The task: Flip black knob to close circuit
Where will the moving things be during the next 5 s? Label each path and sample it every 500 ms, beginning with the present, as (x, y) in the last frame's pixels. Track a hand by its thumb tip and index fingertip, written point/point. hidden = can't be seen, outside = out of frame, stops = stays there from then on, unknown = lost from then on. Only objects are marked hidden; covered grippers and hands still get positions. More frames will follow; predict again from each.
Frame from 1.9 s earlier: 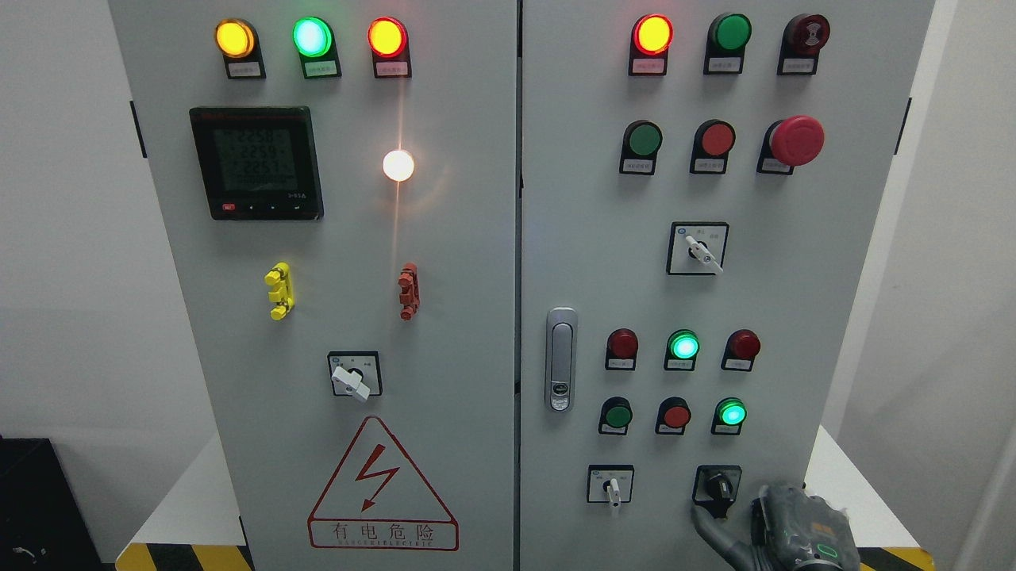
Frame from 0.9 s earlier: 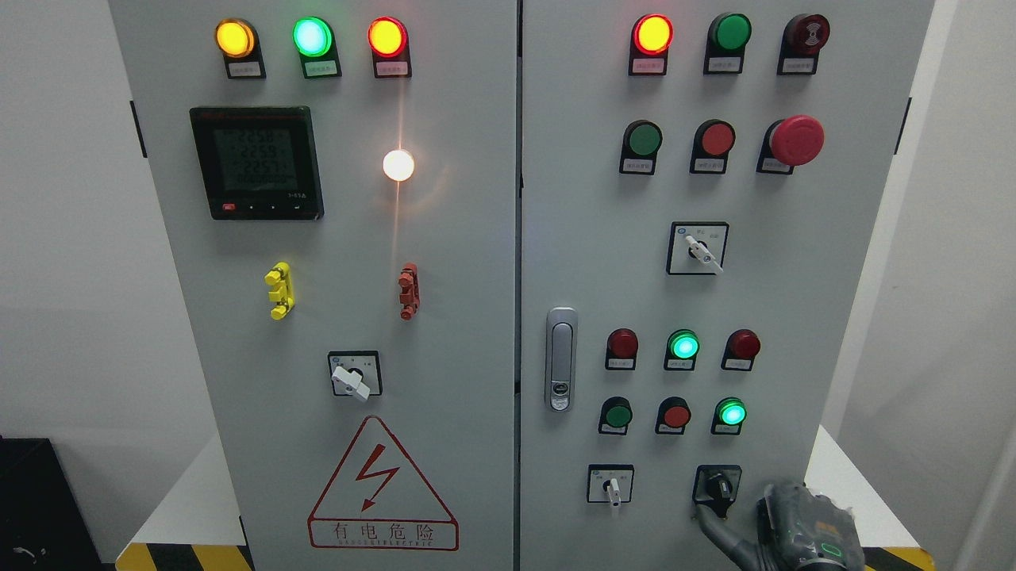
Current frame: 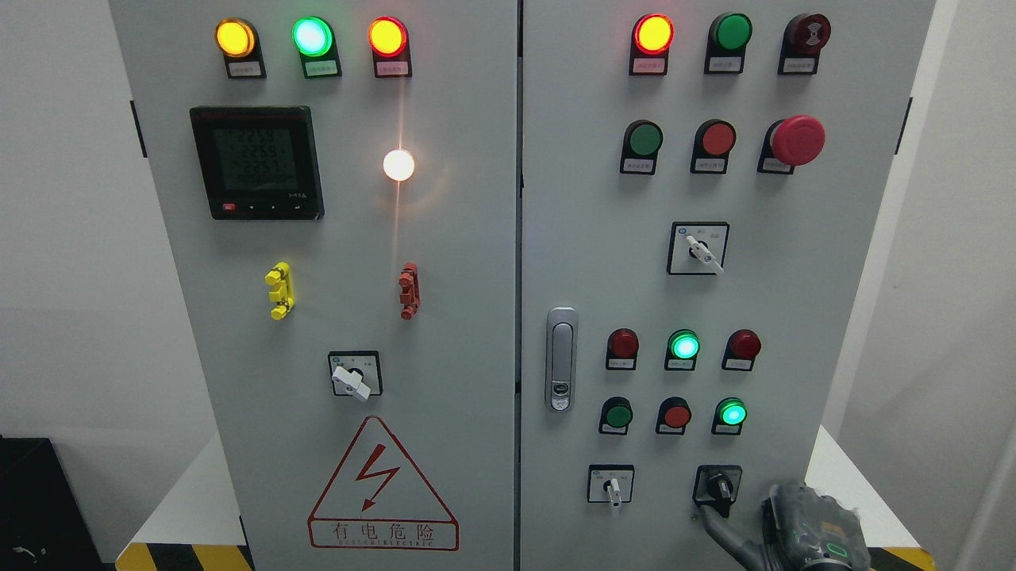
right robot hand: (703, 509)/(767, 503) (709, 510)/(773, 504) (712, 509)/(777, 503) (715, 509)/(782, 501) (719, 511)/(785, 501) (723, 512)/(789, 501) (720, 510)/(785, 501) (709, 512)/(771, 508) (713, 517)/(770, 521) (716, 532)/(774, 542) (719, 549)/(780, 566)

